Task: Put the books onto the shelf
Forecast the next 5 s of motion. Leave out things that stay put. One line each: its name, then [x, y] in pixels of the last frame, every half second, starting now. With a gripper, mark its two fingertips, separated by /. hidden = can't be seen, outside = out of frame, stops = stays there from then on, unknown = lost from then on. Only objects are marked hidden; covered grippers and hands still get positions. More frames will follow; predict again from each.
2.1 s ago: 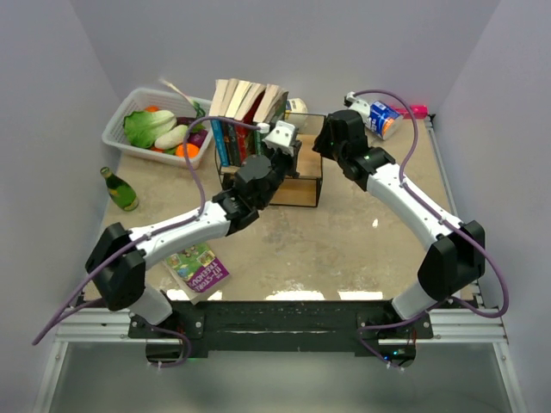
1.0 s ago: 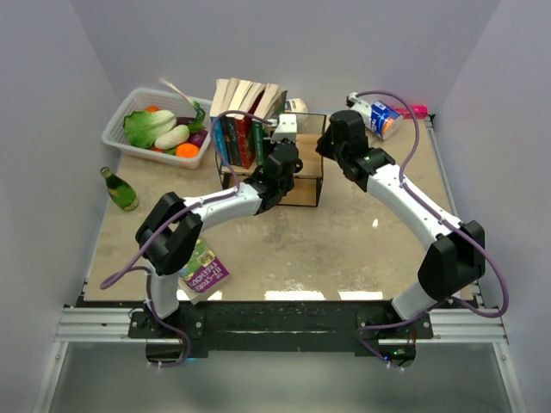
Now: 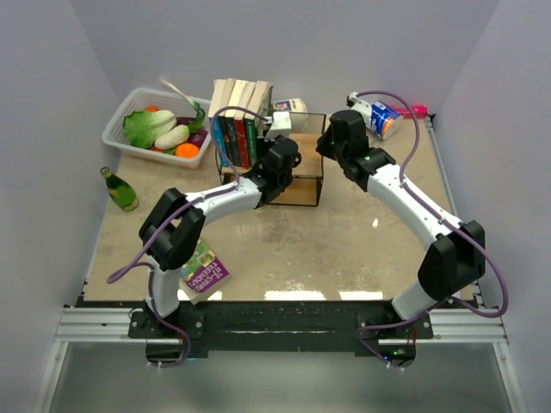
robot's left gripper: [265, 139]/[265, 139] [265, 142]/[266, 142] [273, 139]/[274, 139] [252, 146]/[252, 146] [223, 189]/[223, 189] [233, 201]/[233, 201] [248, 194]/[248, 194] [254, 183]/[254, 183] [248, 168]/[248, 168] [245, 165]/[245, 165] [247, 163]/[247, 163]

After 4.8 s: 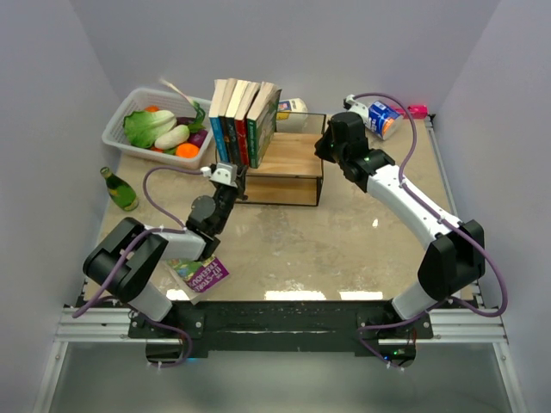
robot's left gripper: [246, 164]/[246, 164] [247, 162]/[247, 162] [243, 161]/[243, 161] [225, 156]/[225, 156] [223, 160]/[223, 160] [224, 166]/[224, 166] [226, 167]/[226, 167] [226, 163]/[226, 163] stops

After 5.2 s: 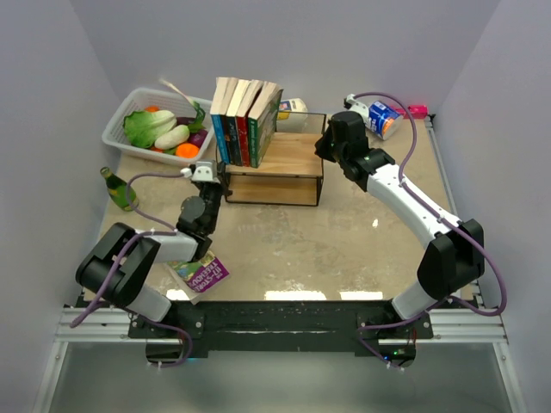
robot's left gripper: [223, 161]/[223, 161] [220, 160]/[220, 160] [248, 176]/[248, 176] [284, 153]/[284, 153] [299, 142]/[299, 142] [296, 124]/[296, 124] [298, 110]/[298, 110] [279, 101]/[279, 101] [263, 95]/[263, 95] stops
robot's right gripper: [318, 144]/[318, 144] [318, 144]/[318, 144] [318, 144]/[318, 144] [318, 144]/[318, 144] [312, 145]/[317, 147] [303, 142]/[325, 150] stops

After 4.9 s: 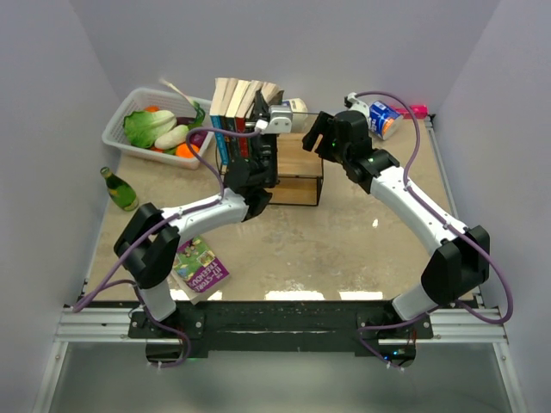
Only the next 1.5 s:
robot's left gripper: [259, 91]/[259, 91] [265, 94]/[265, 94] [257, 118]/[283, 124] [198, 175]/[236, 173]
robot's right gripper: [305, 139]/[327, 147] [308, 135]/[332, 144] [318, 129]/[344, 139] [332, 146]/[358, 155]

